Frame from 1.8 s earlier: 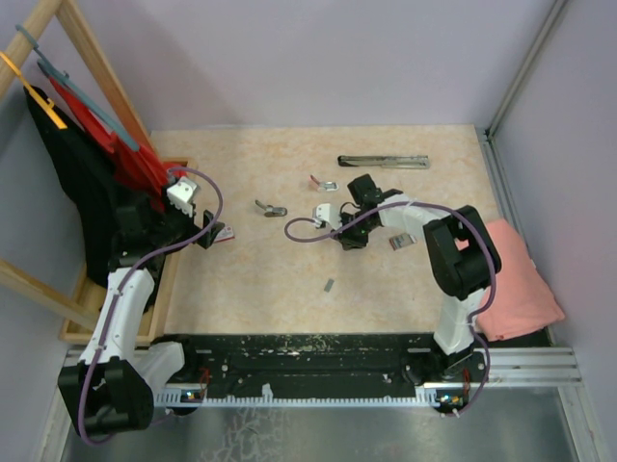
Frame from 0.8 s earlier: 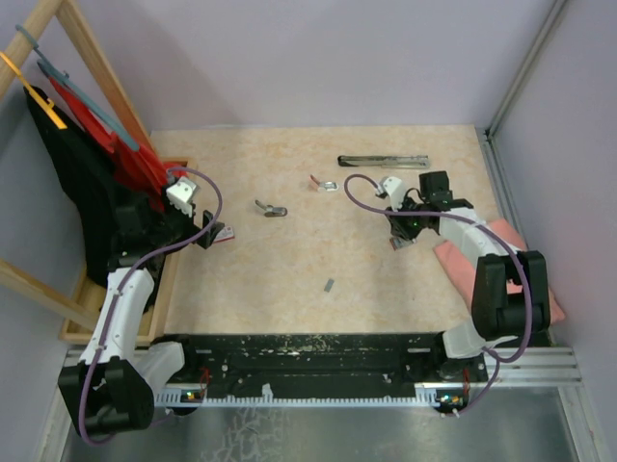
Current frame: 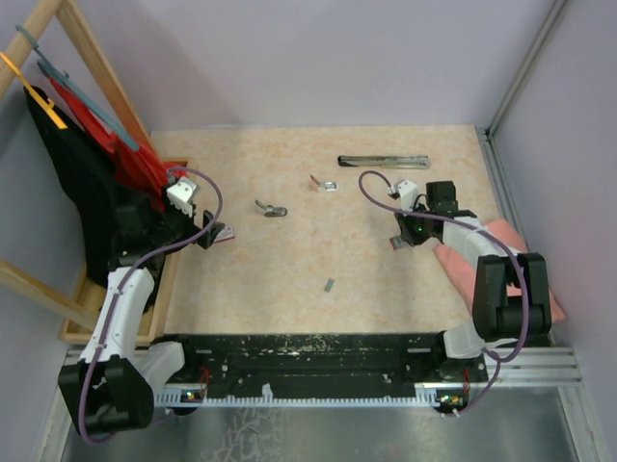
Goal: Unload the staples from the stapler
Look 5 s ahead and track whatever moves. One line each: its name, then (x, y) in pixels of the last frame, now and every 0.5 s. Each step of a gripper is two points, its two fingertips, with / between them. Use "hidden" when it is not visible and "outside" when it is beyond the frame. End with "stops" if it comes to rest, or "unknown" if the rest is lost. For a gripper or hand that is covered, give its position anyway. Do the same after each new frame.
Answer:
small grey staple strip: (329, 285) (329, 285) (329, 285) (329, 285) (329, 285) hidden hidden hidden (333, 269) stops
robot's right gripper: (403, 238)/(407, 235) (402, 238)/(406, 236) (397, 242)/(404, 236) (351, 267)/(359, 245) (329, 288)/(335, 257) (323, 294)/(329, 263) (327, 289)/(334, 258) (339, 274)/(349, 244) (345, 262)/(359, 235) (329, 258)/(342, 243) (322, 268)/(332, 255)

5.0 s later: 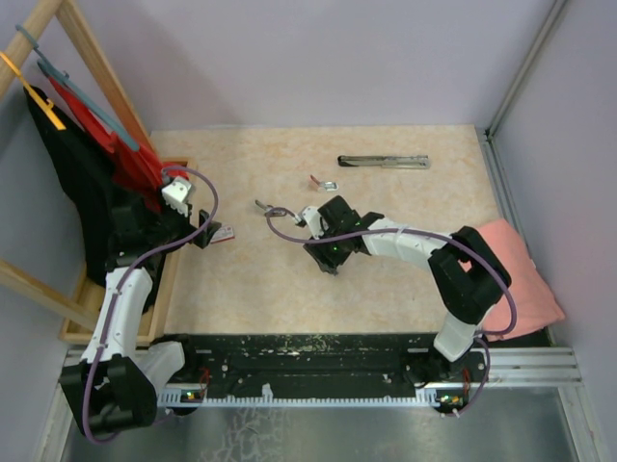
robot's right gripper: (323, 268)/(332, 256) (326, 272)/(334, 263) (330, 269)/(333, 264) (332, 267)/(334, 264) (337, 263)/(339, 261) (363, 235)/(366, 234) (399, 222)/(402, 221) (405, 231)/(408, 230) stops

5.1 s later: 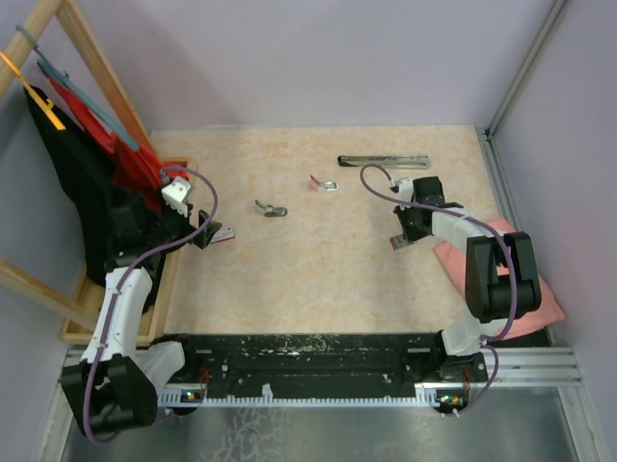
robot's right gripper: (407, 236)/(410, 235) (406, 239)/(410, 237) (405, 238)/(412, 236) (399, 222)/(409, 217) (347, 215)/(359, 206) (318, 223)/(331, 215) (314, 234)/(324, 228) (312, 230)/(320, 225) stops

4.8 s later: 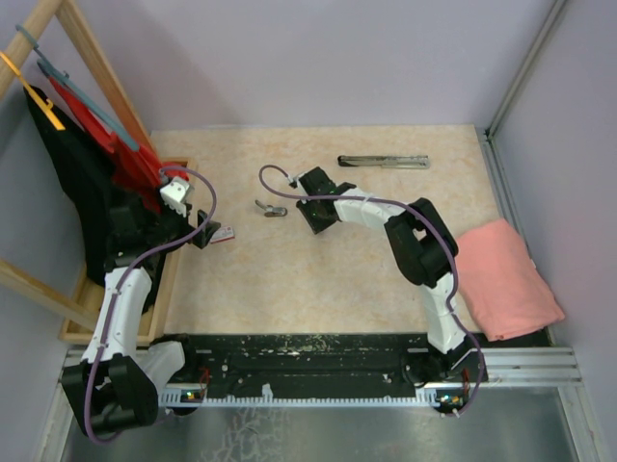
robot's left gripper: (193, 207)/(219, 223) (193, 207)/(219, 223) (193, 207)/(219, 223) (193, 207)/(219, 223) (192, 207)/(219, 223) (196, 207)/(221, 224) (198, 202)/(221, 218) (214, 214)/(239, 223) (219, 228)/(243, 233) (233, 231)/(255, 240) (259, 237)/(277, 253)
robot's right gripper: (314, 231)/(319, 228) (315, 230)/(317, 229) (316, 229)/(317, 229) (318, 221)/(319, 221) (327, 218)/(327, 218) (352, 210)/(354, 209) (395, 211)/(406, 208) (395, 219)/(407, 217) (396, 218)/(408, 216) (397, 218)/(410, 216) (405, 220)/(420, 218)

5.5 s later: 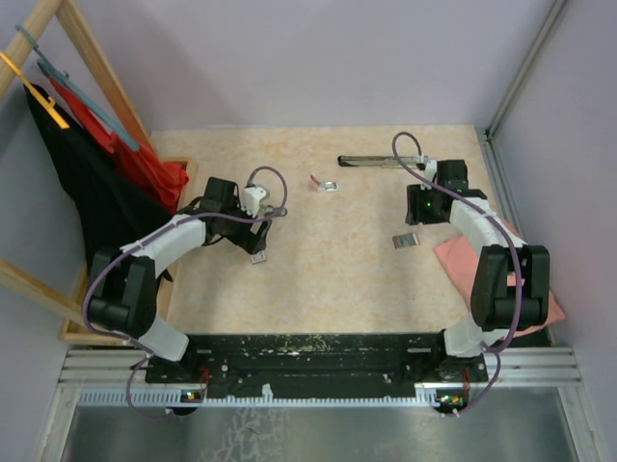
small grey staple strip: (410, 240) (410, 240) (410, 240) (410, 240) (410, 240) (402, 241) hidden (372, 245) hidden hidden hidden
small open tray of staples: (406, 241) (406, 241) (406, 241) (406, 241) (406, 241) (398, 241) (373, 243) (368, 244) stops
red and white staple box sleeve: (256, 252) hidden hidden (281, 263) stops
robot's left gripper: (244, 231)/(265, 247) (247, 250)/(267, 264) (259, 251)/(277, 266) (285, 255)/(297, 274) (278, 234)/(292, 255) (257, 254)/(270, 271) (258, 261)/(271, 277) stops
robot's right gripper: (408, 221)/(424, 219) (409, 220)/(425, 219) (409, 220)/(425, 219) (414, 226)/(430, 225) (408, 236)/(423, 236) (396, 242)/(410, 241) (370, 254)/(382, 249) (370, 245)/(383, 229) (357, 250)/(366, 231) (361, 250)/(367, 234) (358, 250)/(362, 239)

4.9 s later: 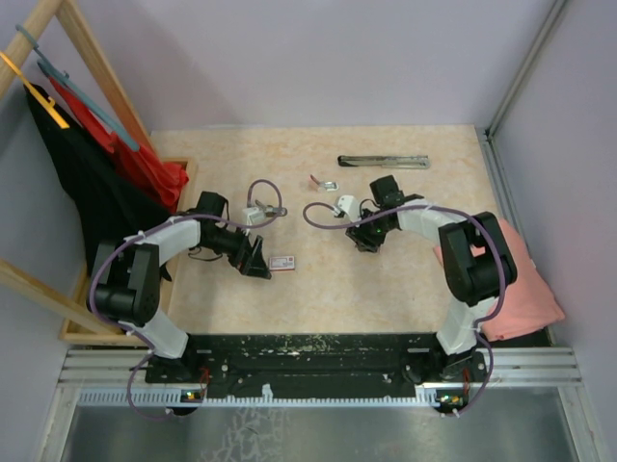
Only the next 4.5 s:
small open tray of staples: (368, 244) (356, 253) (343, 260) (325, 263) (309, 263) (306, 263) hidden hidden hidden (305, 263)
robot's left gripper: (261, 264)/(271, 276) (263, 261)/(273, 271) (266, 263)/(274, 269) (268, 264)/(272, 266) stops
robot's right gripper: (359, 250)/(363, 238) (352, 254)/(355, 244) (335, 263)/(336, 253) (320, 268)/(321, 257) (307, 267)/(307, 256) (302, 265)/(302, 255) (299, 267)/(300, 257) (297, 267)/(298, 257) (295, 269)/(296, 258) (304, 253)/(308, 232)

